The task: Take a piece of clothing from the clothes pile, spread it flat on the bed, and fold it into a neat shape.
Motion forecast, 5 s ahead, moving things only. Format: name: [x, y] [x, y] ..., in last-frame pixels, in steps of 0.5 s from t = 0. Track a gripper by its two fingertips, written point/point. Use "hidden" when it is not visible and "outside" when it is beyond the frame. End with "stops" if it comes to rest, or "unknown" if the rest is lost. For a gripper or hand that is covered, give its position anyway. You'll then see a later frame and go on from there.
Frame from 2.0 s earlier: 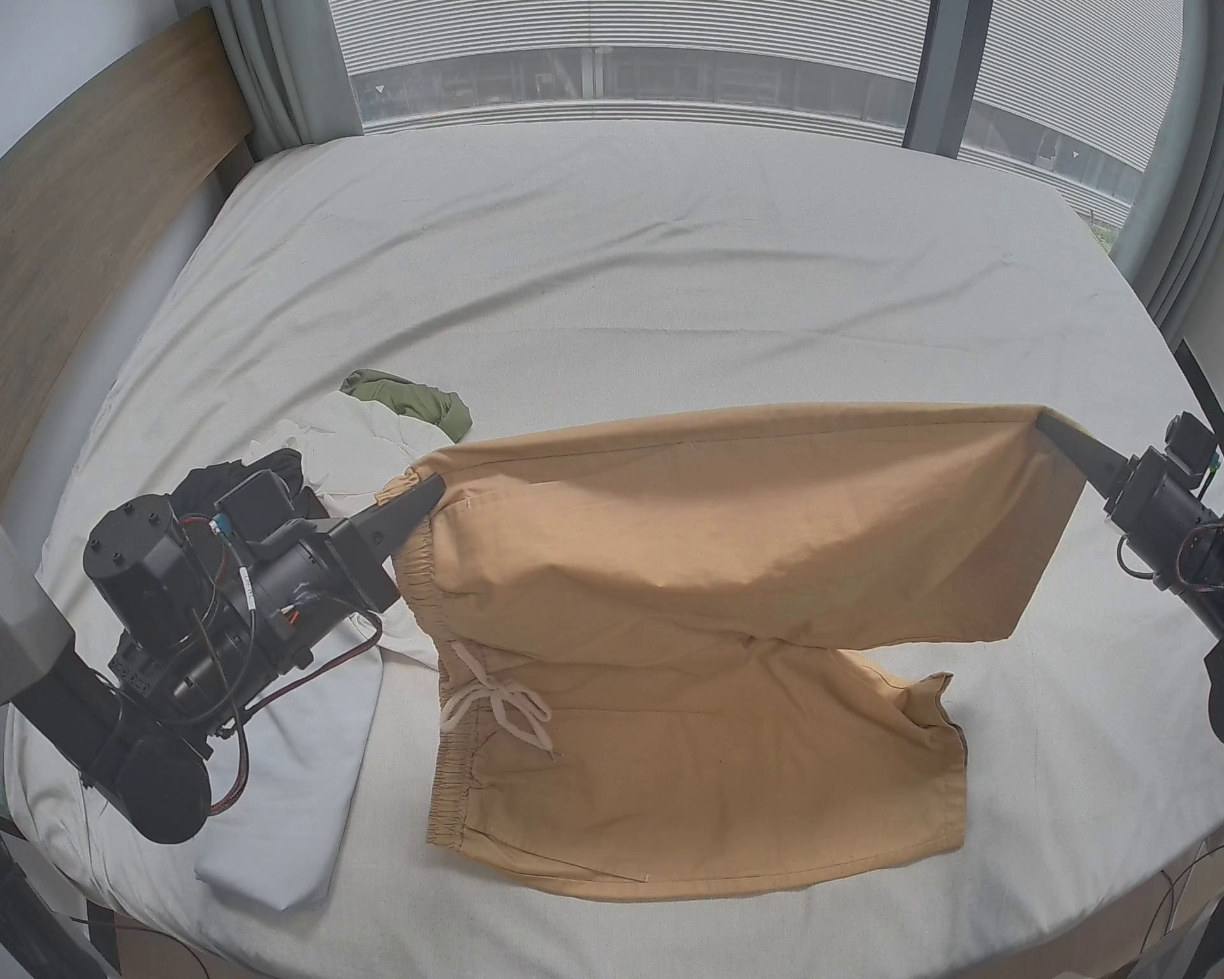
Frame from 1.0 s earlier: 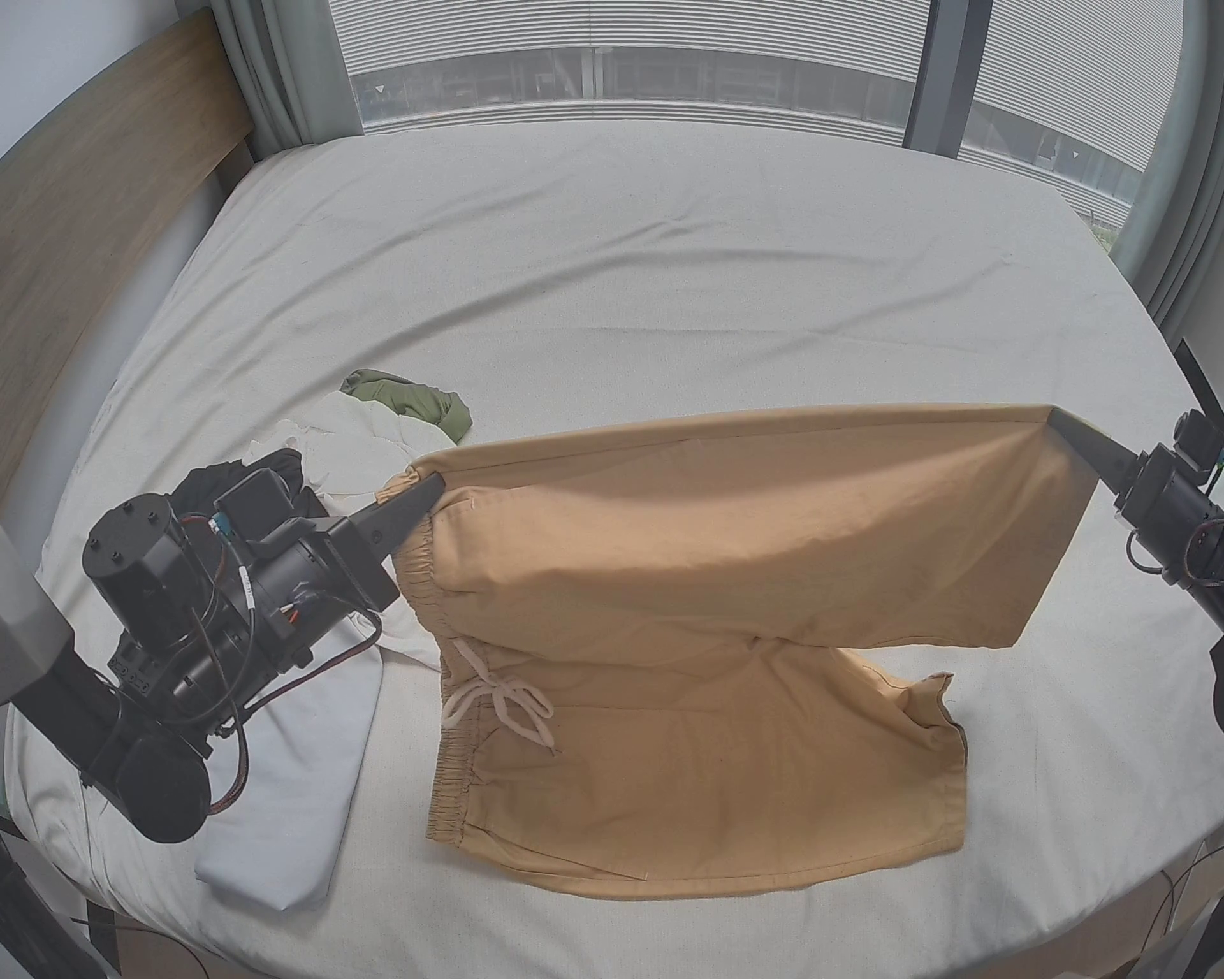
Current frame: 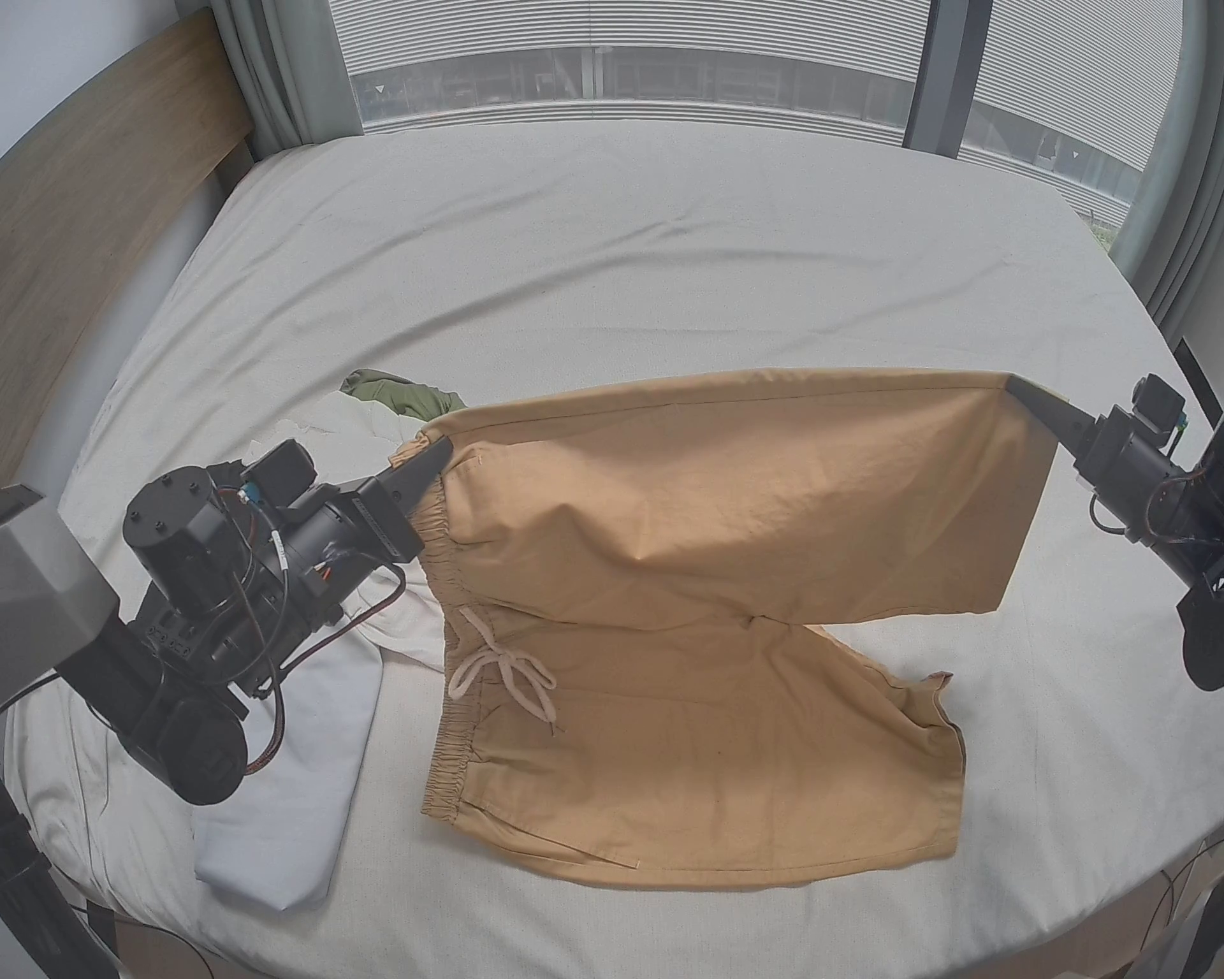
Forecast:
tan drawstring shorts: [719, 618] [710, 621] [701, 625] [692, 629] [683, 642] stops
robot's left gripper: [443, 447]/[447, 446] [445, 428]/[449, 427] [455, 429]/[459, 427] [427, 436]/[480, 412] [417, 474]/[479, 445] [372, 524]/[432, 500] [370, 558]/[428, 543] [379, 571]/[437, 558] [380, 577]/[442, 569] stops
robot's right gripper: [1011, 376]/[1012, 377] [982, 376]/[983, 377] [959, 381]/[960, 382] [946, 380]/[963, 396] [963, 444]/[984, 466] [978, 487]/[998, 508] [958, 626]/[987, 636] [952, 657]/[983, 674] [929, 667]/[962, 690] [916, 661]/[940, 676] [927, 646]/[929, 648]

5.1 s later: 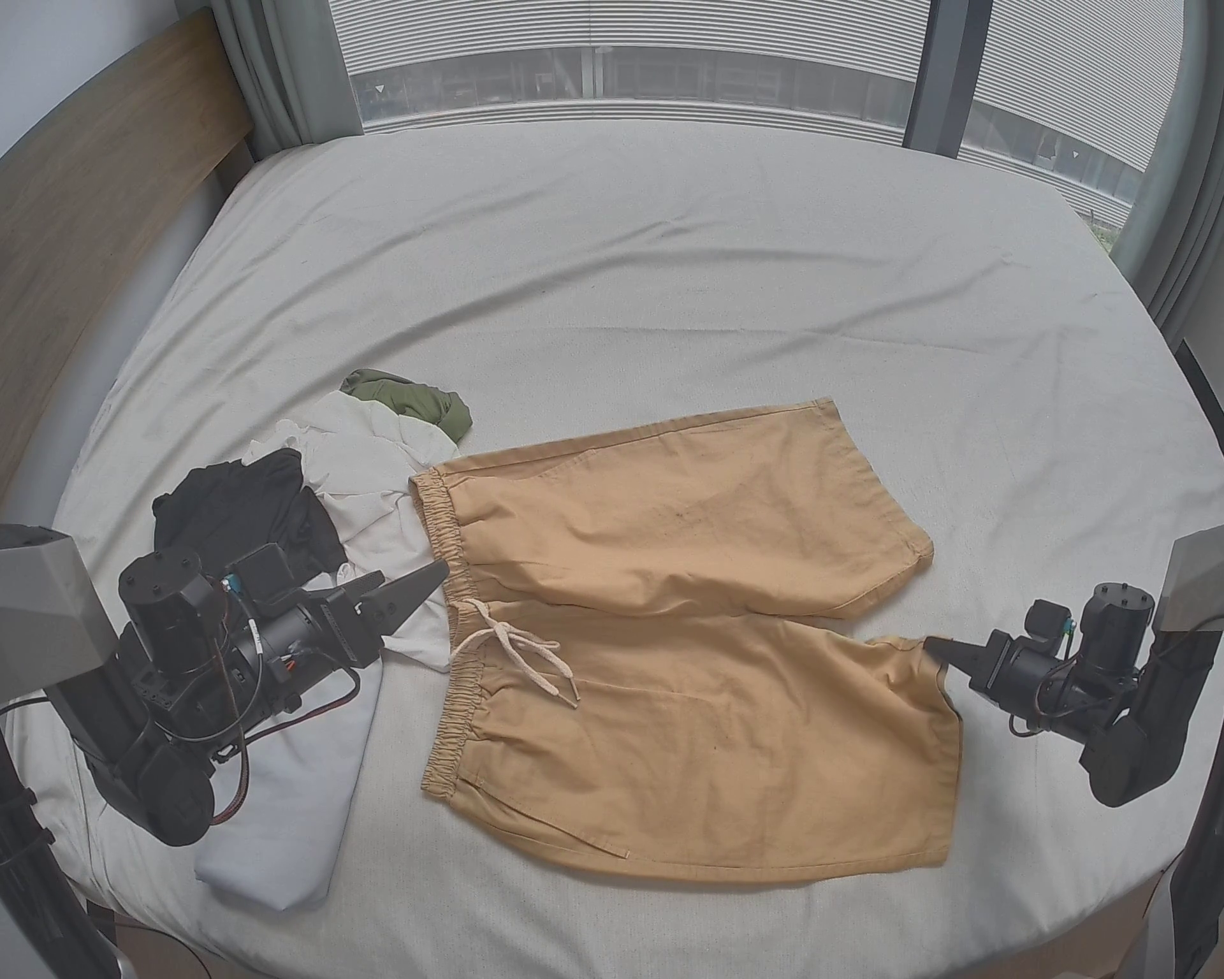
robot's left gripper: [381, 574]/[443, 566] [385, 578]/[447, 571] [389, 590]/[451, 583] [390, 615]/[452, 608] [389, 688]/[452, 686] [391, 755]/[459, 762] [402, 789]/[470, 794] [414, 791]/[481, 794] [447, 787]/[452, 787] stops
robot's right gripper: [930, 630]/[932, 632] [939, 585]/[941, 587] [948, 586]/[950, 588] [963, 549]/[999, 573] [960, 553]/[997, 571] [958, 554]/[997, 567] [959, 554]/[997, 567] [959, 553]/[997, 567] [959, 558]/[997, 571] [944, 663]/[995, 648] [924, 776]/[976, 756]

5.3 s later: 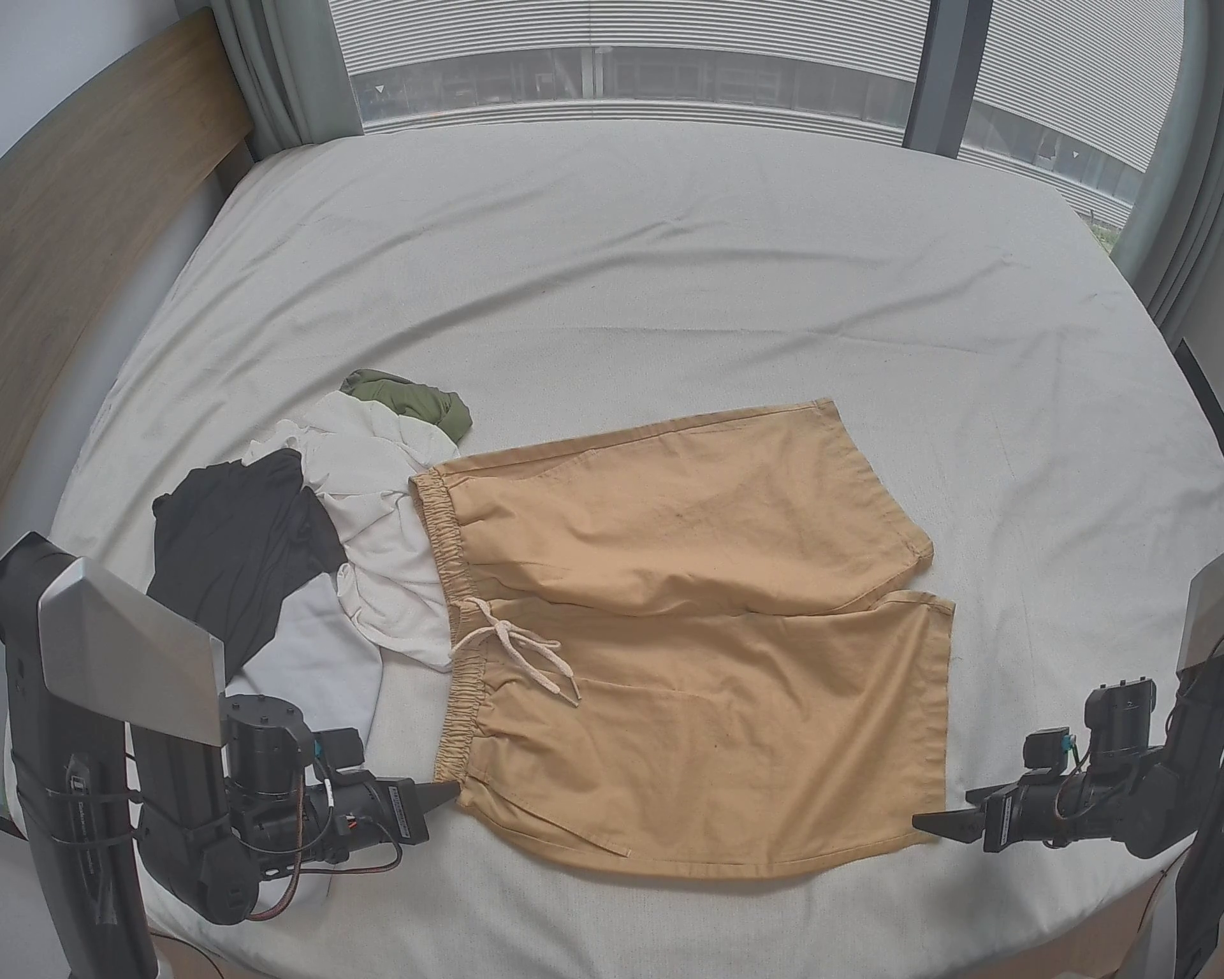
tan drawstring shorts: [687, 641] [687, 641] [687, 641] [688, 644] [692, 653] [696, 666] [699, 684] [700, 697] [699, 687] [696, 663] [693, 638]
robot's left gripper: [452, 787]/[457, 787] [454, 789]/[459, 789] [455, 790]/[459, 790] [455, 794]/[459, 795] [447, 821]/[451, 821] [452, 846]/[456, 847] [443, 889]/[448, 890] [434, 912]/[439, 914] [443, 853]/[448, 854] [448, 788]/[452, 788] [447, 750]/[451, 750]
robot's right gripper: [916, 821]/[968, 797] [903, 840]/[950, 815] [907, 833]/[935, 821] [921, 827]/[923, 826] [921, 846]/[923, 845] [927, 875]/[930, 873] [934, 890]/[937, 889] [940, 899]/[943, 897] [941, 824]/[944, 822] [944, 721]/[947, 720] [934, 655]/[937, 654]

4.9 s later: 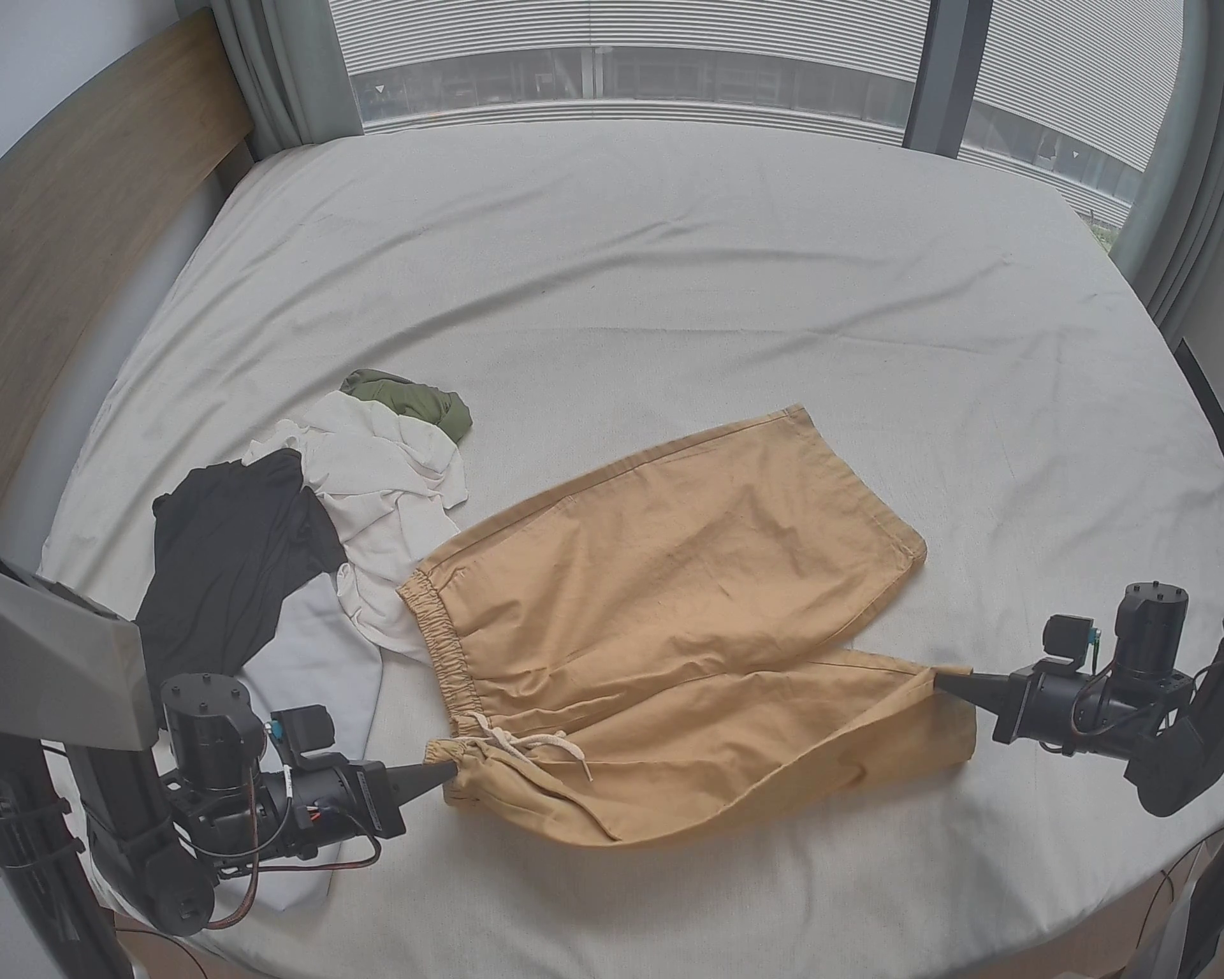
tan drawstring shorts: [692, 641] [696, 627] [700, 613] [702, 600] [698, 591] [693, 582] [686, 575] [683, 571] stops
robot's left gripper: [447, 764]/[452, 764] [447, 713]/[451, 713] [448, 686]/[452, 685] [444, 667]/[448, 666] [438, 650]/[442, 649] [431, 632]/[435, 631] [424, 616]/[428, 614] [422, 609]/[426, 607] [411, 594]/[414, 591] [407, 591]/[411, 588] [383, 604]/[439, 566]
robot's right gripper: [939, 667]/[942, 666] [927, 611]/[929, 611] [922, 551]/[925, 552] [913, 484]/[916, 485] [898, 442]/[901, 443] [874, 421]/[877, 421] [856, 400]/[859, 401] [840, 398]/[843, 399] [832, 390]/[835, 391] [828, 393]/[831, 394] [814, 386]/[849, 394]

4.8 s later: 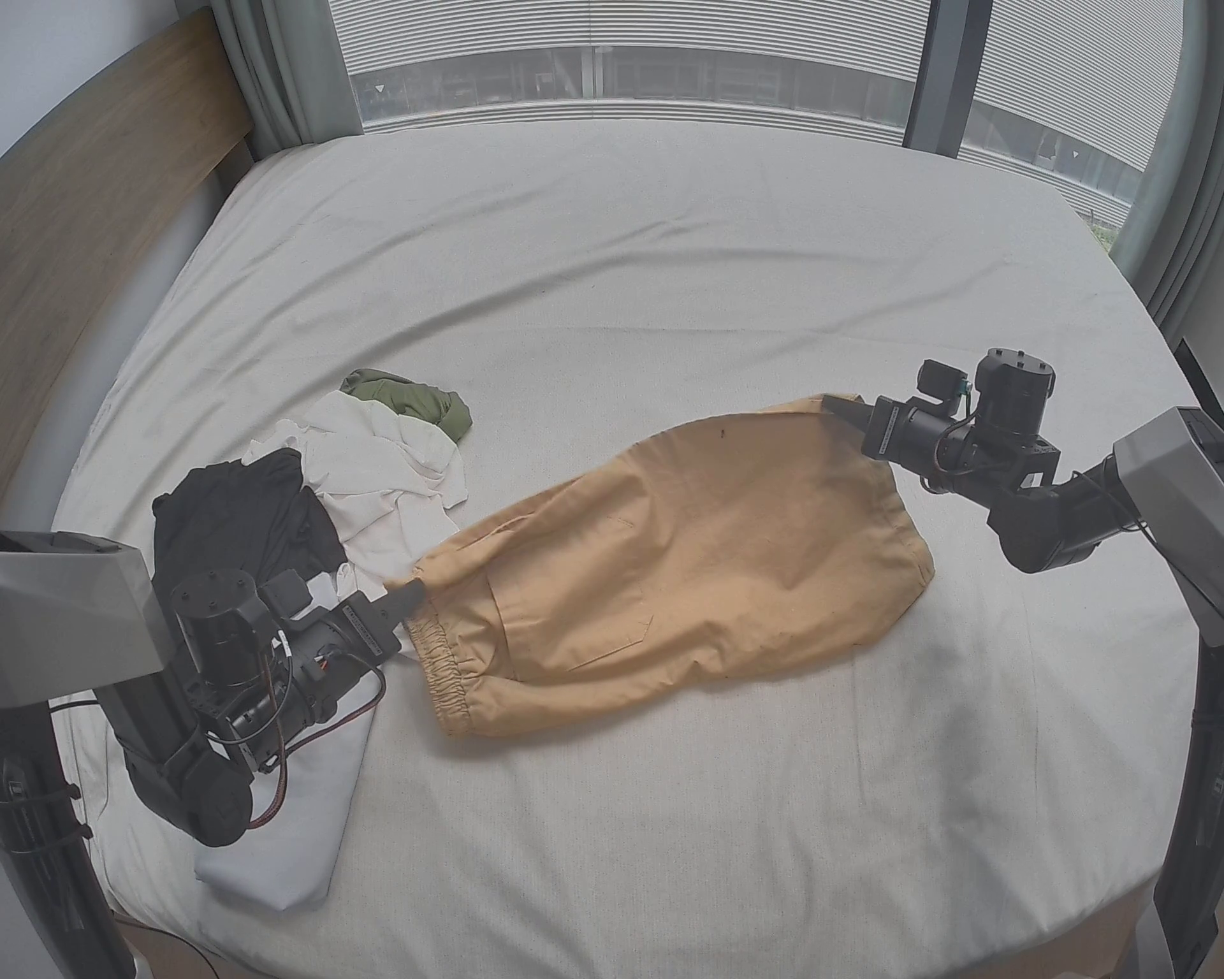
robot's left gripper: [398, 600]/[425, 582] [378, 592]/[434, 552] [374, 572]/[431, 535] [373, 599]/[453, 616] [362, 608]/[449, 642] stops
robot's right gripper: [827, 396]/[831, 396] [807, 386]/[860, 398] [844, 451]/[897, 464] [878, 489]/[925, 496] [870, 566]/[919, 576] [873, 588]/[921, 604] [864, 608]/[911, 626] [833, 591]/[878, 613] [803, 576]/[845, 595] [790, 584]/[833, 601] [806, 598]/[809, 599]

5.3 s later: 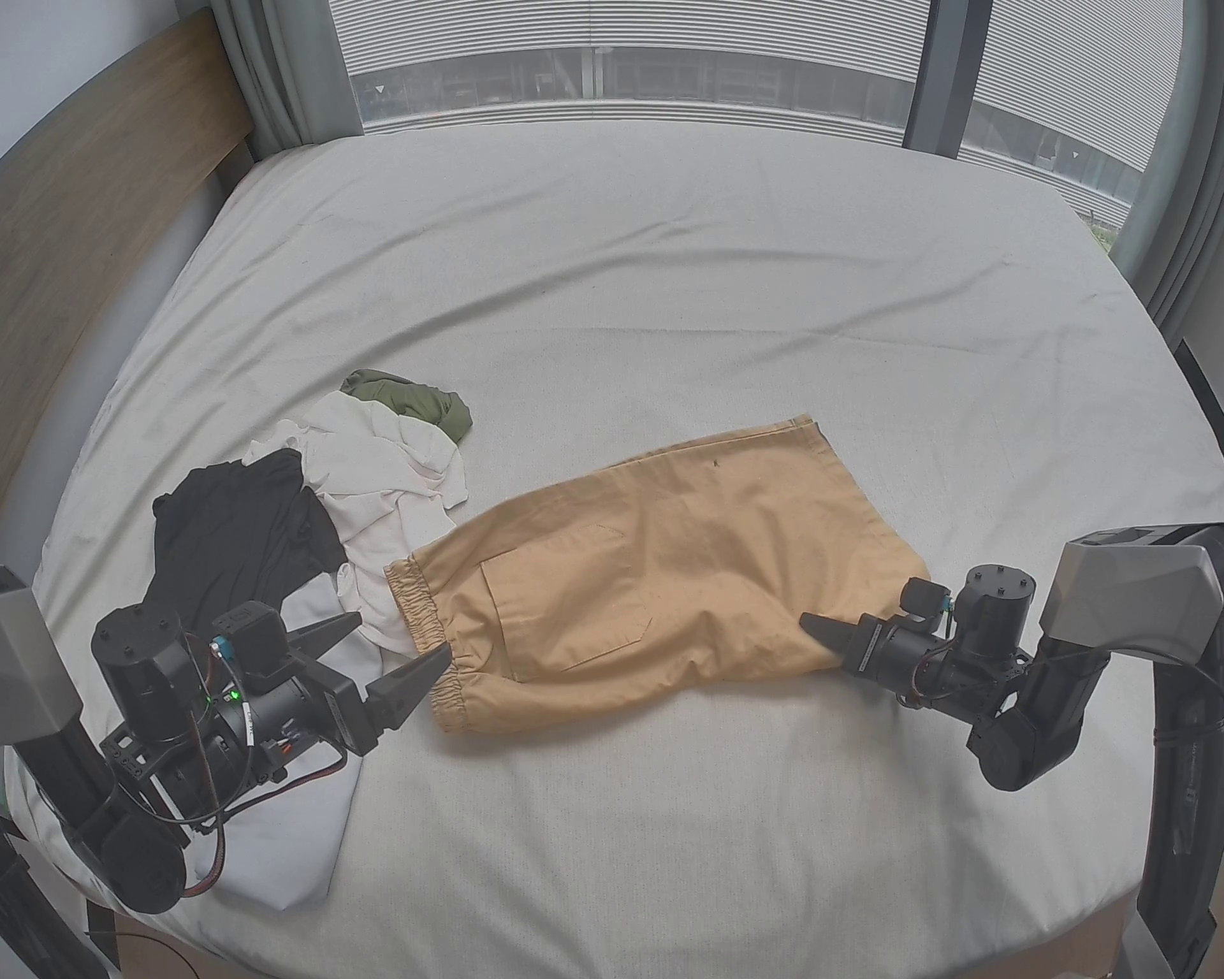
tan drawstring shorts: [675, 581] [688, 600] [715, 633] [744, 671] [763, 696] [771, 708] [780, 732] stops
robot's left gripper: [359, 617]/[445, 649] [358, 620]/[444, 652] [359, 623]/[444, 656] [360, 628]/[445, 661] [360, 632]/[446, 666] [363, 636]/[448, 670] [365, 644]/[450, 679] stops
robot's right gripper: [805, 616]/[808, 617] [829, 654]/[832, 654] [852, 707]/[855, 707] [877, 759]/[881, 759] [901, 779]/[905, 779] [905, 800]/[909, 799] [922, 821]/[927, 820] [901, 796]/[968, 788] [981, 701]/[1038, 713] [960, 669]/[1003, 678] [924, 683]/[962, 685]

